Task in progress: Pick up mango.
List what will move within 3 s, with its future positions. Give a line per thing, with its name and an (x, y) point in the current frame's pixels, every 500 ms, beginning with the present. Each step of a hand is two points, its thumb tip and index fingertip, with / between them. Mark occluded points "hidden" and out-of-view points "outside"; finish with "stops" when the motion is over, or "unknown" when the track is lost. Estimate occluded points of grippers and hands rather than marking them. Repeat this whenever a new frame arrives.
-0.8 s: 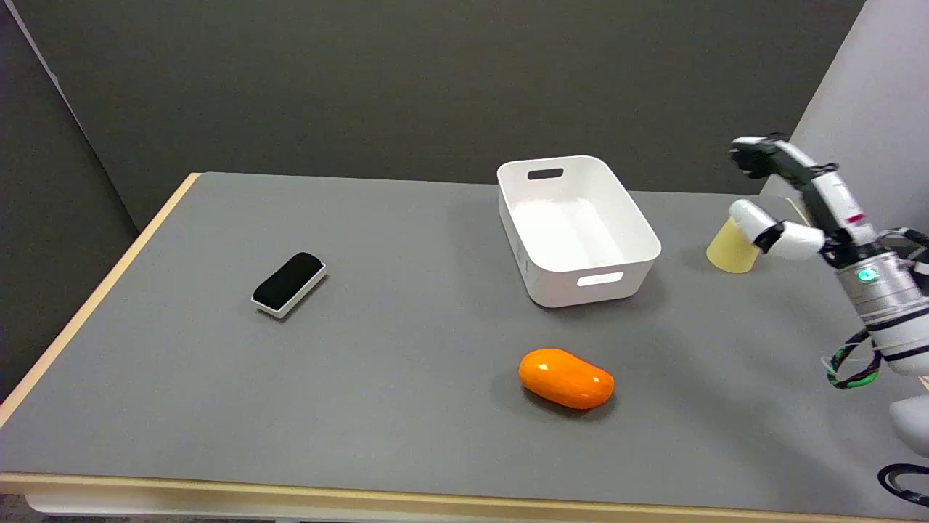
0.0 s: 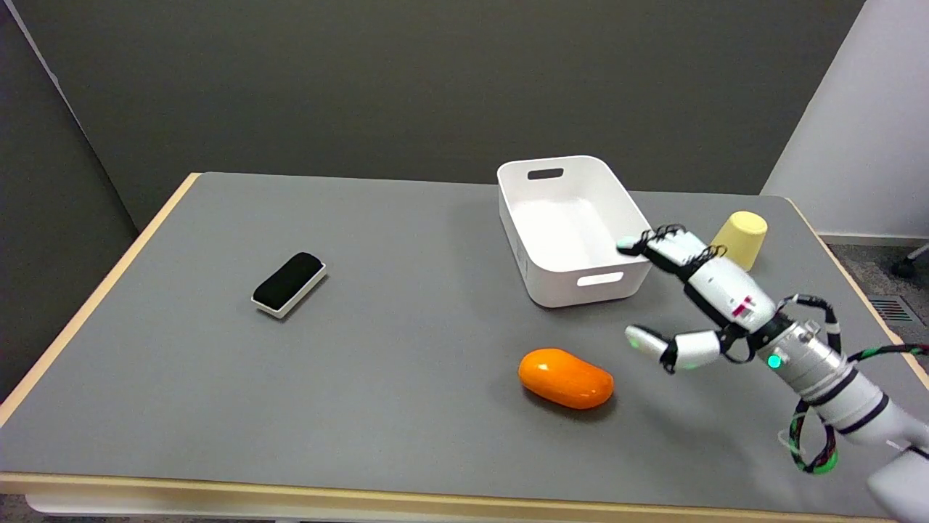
white robot hand: (629, 333)/(618, 247) (602, 375)/(579, 283) (570, 389)/(555, 298) (557, 397)/(543, 311) (548, 402)/(536, 324) (556, 404)/(544, 336) (552, 414)/(550, 338)

